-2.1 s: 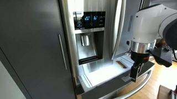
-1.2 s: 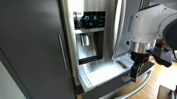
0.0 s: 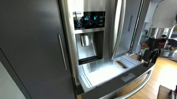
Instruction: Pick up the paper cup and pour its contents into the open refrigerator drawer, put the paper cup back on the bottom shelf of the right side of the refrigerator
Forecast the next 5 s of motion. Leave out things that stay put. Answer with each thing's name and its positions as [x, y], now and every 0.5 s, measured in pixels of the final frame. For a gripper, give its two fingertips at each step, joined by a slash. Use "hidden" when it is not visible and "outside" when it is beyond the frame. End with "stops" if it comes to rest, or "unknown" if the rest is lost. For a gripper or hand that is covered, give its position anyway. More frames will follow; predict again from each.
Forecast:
gripper: [152, 63]/[146, 66] [154, 62]/[147, 66] [151, 51]/[142, 54] [146, 44]/[138, 45] [144, 43]/[135, 44] [144, 43]/[136, 44] [142, 41]/[134, 41] [138, 43]/[131, 43] [133, 43]/[126, 43] [130, 45]/[124, 44] [128, 44]/[122, 44]

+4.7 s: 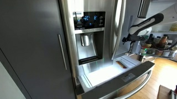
patterned white paper cup: hidden hidden hidden hidden hidden hidden hidden hidden [118, 48] [121, 48] [124, 48]
gripper: [130, 44]/[123, 44] [127, 45]/[121, 45] [126, 45]/[119, 44] [126, 46]/[119, 45] [124, 46]/[118, 45] [123, 47]/[117, 46] [121, 47]/[118, 47] [119, 47]/[119, 47] [118, 46]/[118, 46] [124, 45]/[124, 45] [125, 45]/[124, 45]

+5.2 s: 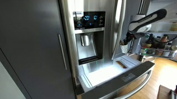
patterned white paper cup: [124, 48] [131, 45] [134, 43] [134, 42] [134, 41] [133, 39] [132, 35] [131, 34] [130, 34] [130, 36] [130, 37]
red wrapped snack bar: [123, 45] [127, 44] [129, 42] [129, 42] [129, 43] [129, 42] [127, 40] [121, 54] [114, 76] stops
gold wrapped snack bar: [124, 46] [129, 44] [131, 43] [131, 42] [131, 42] [131, 41] [129, 40] [127, 43] hidden hidden hidden
gripper: [125, 45]/[125, 45] [130, 42]/[130, 42] [132, 39]/[132, 39] [131, 38]/[131, 38] [131, 38]/[131, 38] [131, 36]/[131, 36] [129, 30]/[129, 30] [130, 27]/[130, 27] [130, 27]/[130, 28] [129, 33]/[129, 33] [129, 33]/[129, 33]

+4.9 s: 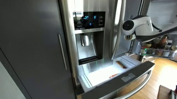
patterned white paper cup: [130, 37] [131, 39] [128, 41] [126, 42] [124, 44] [122, 45] hidden hidden hidden hidden hidden
gripper: [129, 33]/[129, 33] [131, 35]/[131, 35] [128, 39]/[128, 39] [127, 39]/[127, 39] [126, 40]/[125, 40] [123, 42]/[122, 42] [118, 43]/[118, 43] [117, 44]/[117, 44] [119, 45]/[115, 44] [121, 40]/[115, 39] [128, 35]/[120, 36]

